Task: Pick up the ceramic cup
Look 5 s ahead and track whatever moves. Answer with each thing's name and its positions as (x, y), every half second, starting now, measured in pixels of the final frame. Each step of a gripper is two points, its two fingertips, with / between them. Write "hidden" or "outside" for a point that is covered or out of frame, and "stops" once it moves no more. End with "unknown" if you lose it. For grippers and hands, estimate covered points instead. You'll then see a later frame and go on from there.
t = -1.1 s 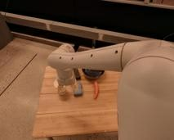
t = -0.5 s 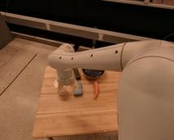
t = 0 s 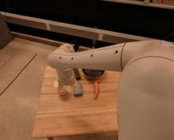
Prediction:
robot's right gripper: (61, 92)/(78, 91) (61, 92)/(78, 91) (61, 92)/(78, 91) (61, 92)/(78, 90) (59, 76)/(76, 73) (59, 75)/(76, 73) (61, 76)/(76, 74) (56, 83)/(71, 81) (65, 84)/(79, 82) (62, 84)/(76, 81) (62, 85)/(74, 83)

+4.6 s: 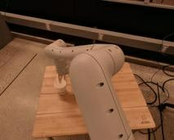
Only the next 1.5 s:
robot's right gripper: (62, 84)/(76, 81) (64, 85)/(72, 83) (65, 85)/(69, 84) (64, 83)/(68, 82)

